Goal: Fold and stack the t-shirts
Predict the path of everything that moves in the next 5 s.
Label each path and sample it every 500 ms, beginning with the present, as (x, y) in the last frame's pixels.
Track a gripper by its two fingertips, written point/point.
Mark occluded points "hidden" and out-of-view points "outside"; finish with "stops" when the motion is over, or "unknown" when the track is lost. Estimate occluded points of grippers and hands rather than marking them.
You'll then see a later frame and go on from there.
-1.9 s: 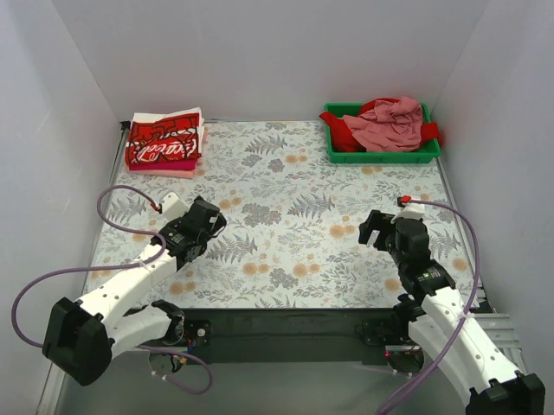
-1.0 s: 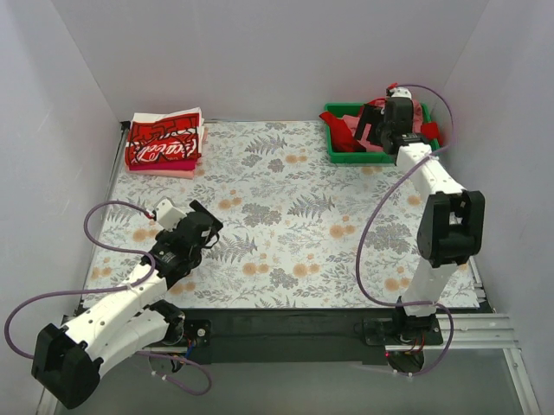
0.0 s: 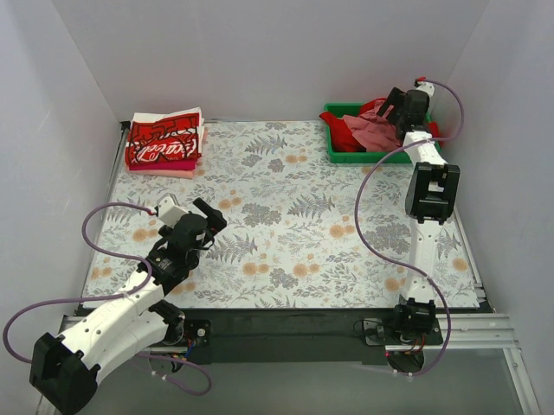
salmon pink t-shirt: (388, 126) (388, 126) (386, 125) (371, 125) (356, 125) (346, 150) (341, 193) (336, 228) (332, 216) (312, 179) (309, 208)
robot's left gripper: (196, 230)/(220, 211) (196, 230)/(220, 211) (201, 230)/(225, 213) (207, 229)/(230, 213) (215, 227)/(237, 212) (233, 238)/(255, 224) (248, 256)/(270, 246) (273, 259)/(283, 256) (262, 221)/(264, 220) (168, 136)/(170, 135) (97, 128)/(99, 127)
robot's right gripper: (383, 108)/(402, 117) (393, 111)/(393, 111) (412, 86)/(412, 86) (414, 39)/(414, 39) (386, 21)/(386, 21) (367, 74)/(367, 74) (387, 196)/(387, 196) (402, 198)/(402, 198) (405, 194)/(405, 194) (477, 144)/(477, 144) (511, 138)/(511, 138)

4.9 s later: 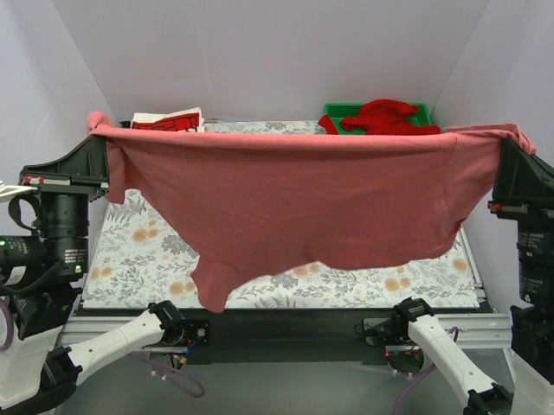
salmon pink t-shirt: (303, 199) (337, 249) (333, 259) (332, 258) (318, 248) (304, 237) (301, 235) (301, 235) (301, 235) (302, 235) (300, 226)
robot's left gripper: (101, 128)/(102, 127) (192, 199)/(218, 185) (212, 205)/(238, 191) (240, 248)/(266, 238) (225, 242)/(249, 226) (207, 244)/(231, 223) (181, 275)/(199, 248) (180, 273)/(189, 255) (188, 256)/(189, 255) stops
robot's right gripper: (508, 133)/(508, 133) (383, 135)/(400, 135) (365, 188)/(394, 192) (354, 228)/(379, 234) (315, 198)/(339, 195) (319, 189)/(345, 184) (321, 241)/(346, 237) (318, 241)/(342, 238) (322, 238)/(346, 236) (326, 246)/(352, 244) (319, 197)/(343, 196)

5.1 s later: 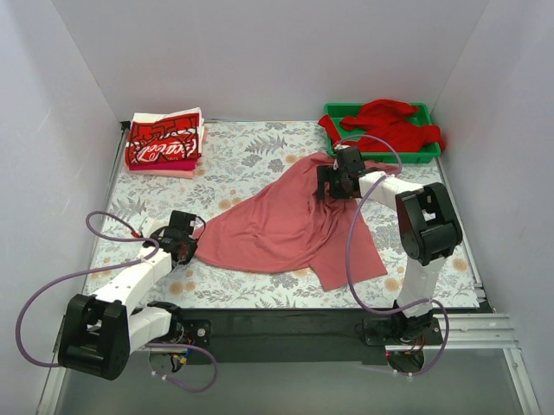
salmon pink t-shirt: (299, 223) (299, 223) (299, 223) (299, 223) (298, 218) (294, 183) (311, 173) (289, 222) (288, 252) (286, 258) (285, 260)
robot's left gripper: (188, 250)/(189, 249) (192, 241)/(193, 239) (195, 242)/(196, 240) (195, 244)/(196, 242) (196, 239)/(197, 238) (181, 171)/(182, 169) (119, 110)/(120, 108) outside (127, 102)/(129, 100) (188, 181)/(189, 180) (191, 176)/(192, 175)
robot's right gripper: (319, 196)/(344, 195) (353, 216)/(381, 220) (364, 260)/(388, 273) (369, 262)/(373, 264) (368, 244)/(368, 244) (393, 141)/(393, 141) (493, 79)/(493, 79) outside (437, 65)/(437, 65) (364, 151)/(364, 151) (357, 150)/(357, 150)

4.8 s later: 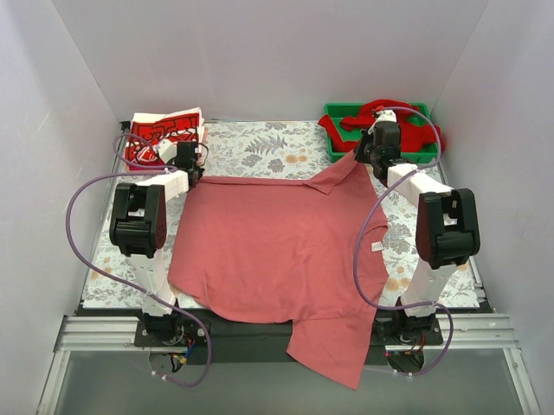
salmon pink t-shirt: (285, 258) (285, 263) (285, 269) (285, 270) (285, 271) (285, 270) (288, 259) (292, 244) stops
robot's left gripper: (191, 176)/(192, 175) (185, 183)/(187, 181) (183, 193)/(184, 192) (182, 201)/(183, 199) (172, 221)/(187, 199) (196, 217)/(213, 198) (199, 204)/(215, 185) (199, 196)/(214, 178) (194, 214)/(210, 194) (202, 246)/(220, 225) (200, 249)/(217, 229)
robot's right gripper: (356, 149)/(356, 149) (368, 166)/(368, 166) (376, 208)/(376, 208) (367, 248)/(368, 249) (358, 252)/(377, 263) (350, 227)/(375, 234) (352, 199)/(376, 206) (353, 183)/(378, 187) (324, 203)/(348, 200) (311, 230)/(323, 227) (323, 204)/(331, 204)

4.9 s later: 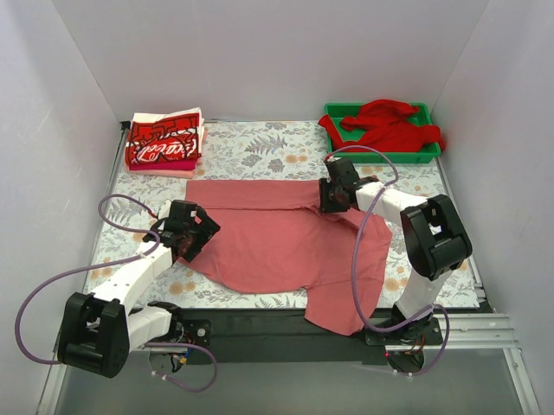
robot's left gripper: (200, 249)/(218, 229) (200, 250)/(217, 230) (200, 251)/(218, 231) (201, 251)/(219, 230) (203, 249)/(220, 228) (204, 249)/(222, 228) (204, 250)/(222, 229) (204, 252)/(222, 231) (210, 261)/(228, 246) (201, 265)/(215, 254) (204, 264)/(209, 261)
robot's right gripper: (321, 210)/(329, 209) (320, 197)/(330, 195) (315, 220)/(325, 217) (321, 219)/(326, 218) (322, 218)/(323, 218) (323, 218)/(323, 218) (307, 227)/(307, 227) (286, 242)/(308, 238) (299, 236)/(323, 232) (315, 240)/(341, 237) (323, 239)/(349, 237)

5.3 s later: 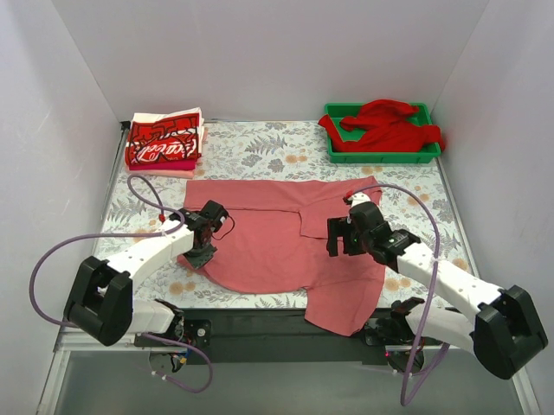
salmon pink t-shirt: (292, 242) (292, 242) (292, 242) (292, 242) (291, 240) (287, 234) (286, 225) (284, 219) stops
robot's left gripper: (200, 265)/(201, 264) (199, 262)/(201, 261) (200, 262)/(201, 261) (199, 263)/(200, 262) (198, 263)/(200, 262) (198, 253)/(199, 252) (197, 233)/(198, 231) (192, 222)/(193, 221) (190, 211)/(192, 210) (185, 211)/(194, 199) (191, 204)/(209, 183)
robot's right gripper: (327, 246)/(353, 242) (313, 312)/(331, 292) (340, 338)/(357, 321) (349, 331)/(349, 331) (348, 310)/(348, 310) (344, 257)/(344, 257) (341, 220)/(341, 220) (345, 196)/(345, 196) (349, 184)/(349, 184) (336, 170)/(342, 168) (328, 184)/(356, 179)

